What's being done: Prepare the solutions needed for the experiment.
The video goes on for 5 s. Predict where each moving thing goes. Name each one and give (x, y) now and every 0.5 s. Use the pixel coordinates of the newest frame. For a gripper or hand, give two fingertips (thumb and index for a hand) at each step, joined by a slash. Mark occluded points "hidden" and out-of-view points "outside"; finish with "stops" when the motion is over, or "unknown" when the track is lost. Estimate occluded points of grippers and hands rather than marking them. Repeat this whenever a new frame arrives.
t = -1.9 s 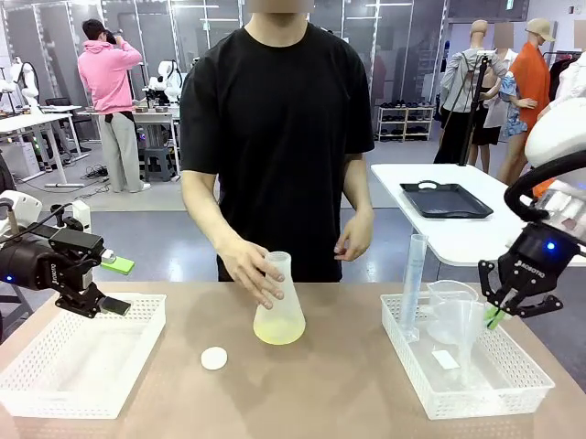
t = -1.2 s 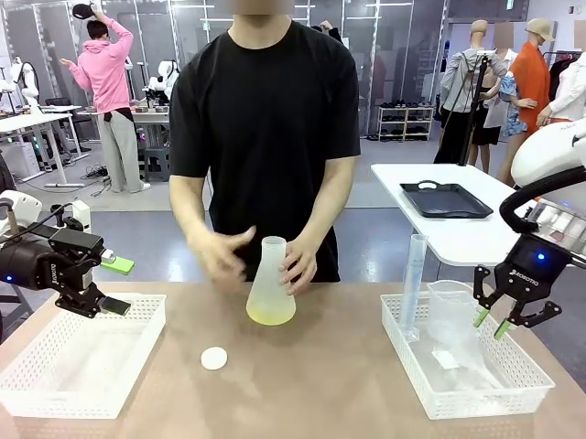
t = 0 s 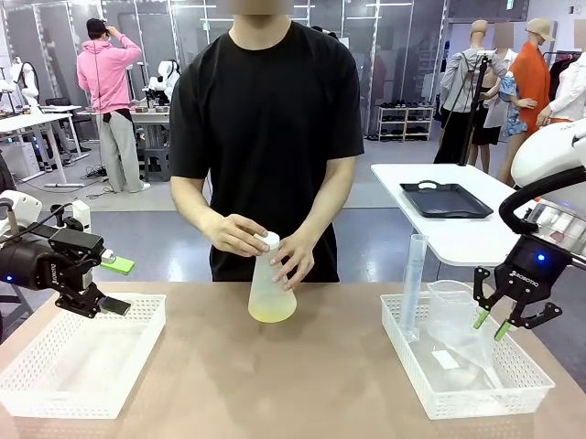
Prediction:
conical flask with yellow liquid: (272, 283) (270, 278) (277, 280) (270, 282) (266, 305) (262, 345) stops
white screw cap: (267, 241) (266, 238) (270, 241) (262, 242) (260, 264) (259, 305) stops
hand on the left: (262, 237)/(266, 234) (261, 230)/(256, 236) (259, 222)/(252, 225) (276, 233)/(266, 254) (265, 254)/(255, 275) (267, 288)/(250, 309) (224, 272)/(210, 285) (199, 274)/(192, 283) (225, 273)/(217, 280) (294, 269)/(288, 276) (412, 313)/(414, 327)
hand on the right: (273, 248)/(271, 262) (277, 234)/(270, 259) (276, 245)/(277, 261) (272, 245)/(274, 264) (286, 253)/(307, 276) (331, 256)/(337, 261) (323, 260)/(326, 267) (324, 258)/(327, 266) (334, 252)/(337, 260) (348, 240)/(348, 247) (370, 248)/(373, 258)
robot's left gripper: (133, 270)/(129, 308) (133, 271)/(129, 308) (133, 271)/(129, 308) (133, 271)/(129, 308) (133, 271)/(129, 308) (133, 271)/(129, 308) (133, 271)/(129, 308) (133, 271)/(129, 308) (121, 259)/(121, 293) (80, 213)/(90, 231) (95, 176)/(103, 186)
robot's right gripper: (495, 340)/(478, 329) (471, 297)/(451, 280) (434, 243)/(418, 206) (417, 236)/(412, 191) (428, 239)/(425, 193) stops

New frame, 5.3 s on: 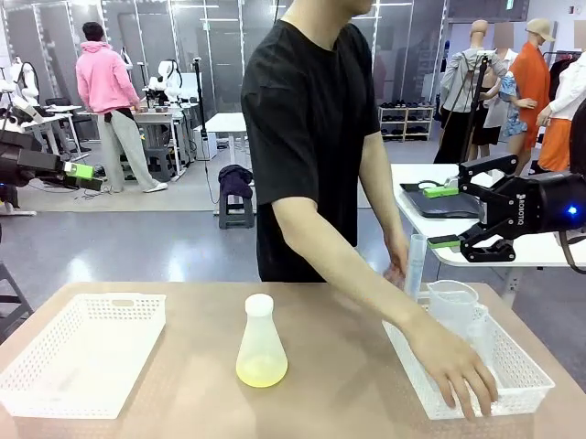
translucent plastic funnel: (472, 348) (469, 327) (461, 245) (454, 196) (456, 187) (458, 190) stops
white perforated basket: (462, 358) (459, 332) (445, 250) (439, 197) (446, 189) (449, 192) stops
graduated cylinder: (412, 288) (422, 267) (417, 209) (414, 168) (425, 165) (430, 170) stops
clear plastic beaker: (451, 312) (455, 295) (444, 228) (436, 183) (443, 177) (446, 180) stops
hand on the left: (486, 380)/(496, 400) (472, 354)/(477, 365) (442, 252)/(433, 270) (436, 201)/(427, 214) (443, 187)/(440, 202) (453, 194)/(447, 205) (456, 204)/(454, 215) (456, 215)/(461, 226) (456, 222)/(465, 233) stops
hand on the right: (387, 275)/(400, 287) (403, 266)/(421, 276) (404, 213)/(424, 222) (398, 171)/(413, 173) (411, 166)/(426, 169) (417, 172)/(432, 174) outside outside outside outside outside
robot's left gripper: (95, 176)/(103, 185) (97, 177)/(105, 185) (132, 207)/(150, 190) (135, 217)/(161, 197) (157, 223)/(182, 203) (188, 255)/(220, 232) (198, 279)/(234, 257) (226, 297)/(259, 274) (227, 307)/(260, 285) (229, 318)/(262, 298) (239, 325)/(272, 307)

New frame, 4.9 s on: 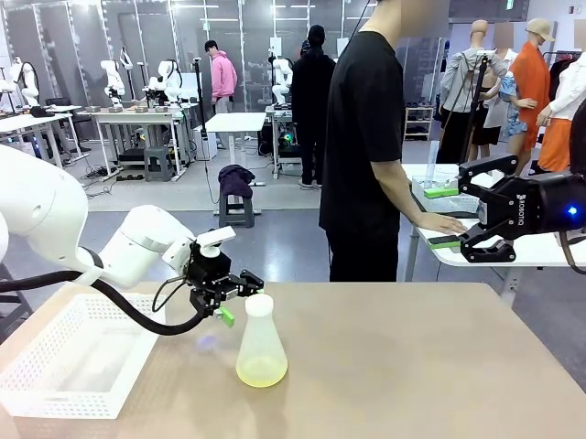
conical flask with yellow liquid: (262, 345) (262, 345) (262, 346) (265, 348) (265, 348) (265, 348) (257, 344) (255, 336) (247, 284) (195, 245) (131, 212)
white screw cap: (259, 305) (259, 305) (259, 306) (262, 306) (263, 306) (263, 306) (261, 303) (261, 295) (249, 243) (190, 204) (121, 171)
robot's left gripper: (237, 324)/(270, 305) (245, 328)/(279, 311) (243, 328)/(279, 312) (246, 332)/(285, 317) (260, 333)/(294, 318) (269, 332)/(289, 324) (276, 329)/(280, 327) (276, 325)/(281, 323) (266, 266)/(274, 262) (218, 190)/(226, 186) (144, 172)/(150, 168)

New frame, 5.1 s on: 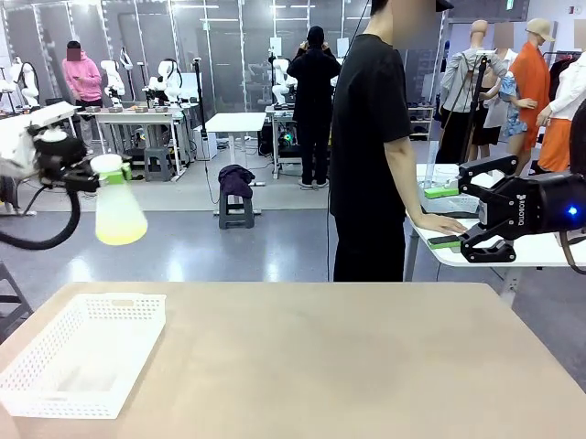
conical flask with yellow liquid: (118, 205) (92, 263) (85, 290) (90, 294) (98, 314) (99, 329) stops
white screw cap: (107, 165) (78, 225) (70, 251) (74, 256) (82, 277) (86, 292) stops
robot's left gripper: (133, 179)/(139, 176) (101, 242)/(108, 237) (94, 267)/(101, 262) (97, 273)/(104, 267) (106, 296)/(113, 290) (105, 311)/(112, 304) (96, 317)/(115, 301) (80, 324)/(113, 297) (78, 324)/(112, 296) (79, 323)/(112, 297) (73, 322)/(107, 295)

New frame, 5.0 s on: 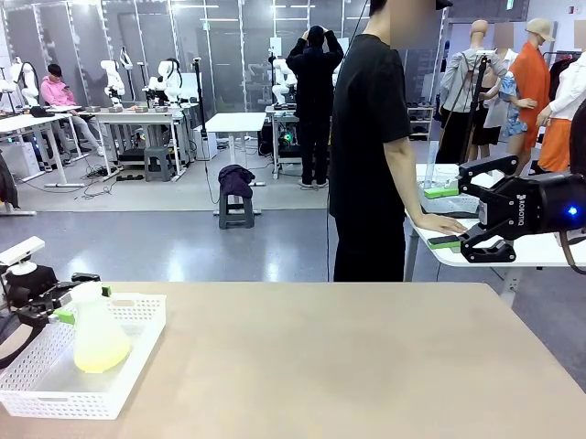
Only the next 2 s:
robot's left gripper: (73, 322)/(107, 295) (42, 319)/(74, 292) outside/(29, 268) outside/(20, 264) outside/(33, 252)

